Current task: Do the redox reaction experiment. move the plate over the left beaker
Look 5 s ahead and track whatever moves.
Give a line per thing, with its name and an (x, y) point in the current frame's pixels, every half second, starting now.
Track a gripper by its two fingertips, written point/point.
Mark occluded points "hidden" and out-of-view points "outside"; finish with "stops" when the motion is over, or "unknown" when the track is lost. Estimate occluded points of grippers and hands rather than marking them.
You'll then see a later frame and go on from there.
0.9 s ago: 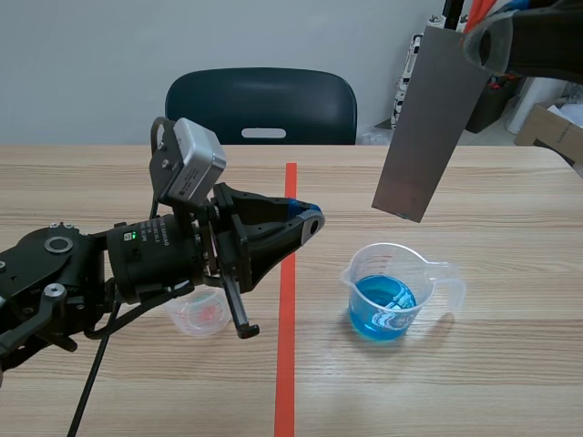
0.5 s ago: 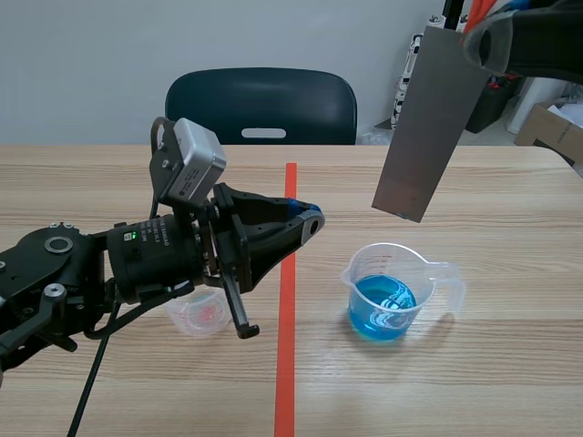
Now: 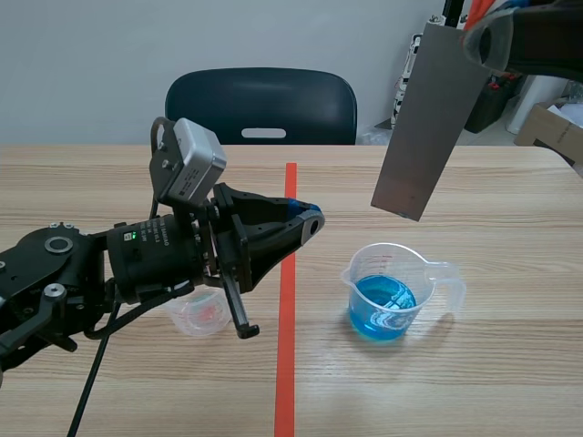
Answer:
metal plate with red tab: (431, 115) (434, 122) (420, 136) (406, 150) (321, 154) (236, 159) (150, 163) (140, 177) (139, 187) (151, 191) (156, 193)
robot's left gripper: (318, 220)/(318, 220) (311, 225)/(311, 225) (230, 225)/(230, 225) (95, 256)/(125, 305) outside/(42, 395) outside/(50, 416) outside outside outside stops
robot's right gripper: (486, 30)/(486, 29) (485, 38)/(485, 38) (484, 43)/(484, 42) (443, 88)/(443, 88) (387, 57)/(387, 57) (289, 68)/(290, 68) (154, 102)/(155, 101) (129, 129)/(130, 128) (136, 134)/(137, 134) (151, 137)/(152, 137) (152, 139)/(153, 138)

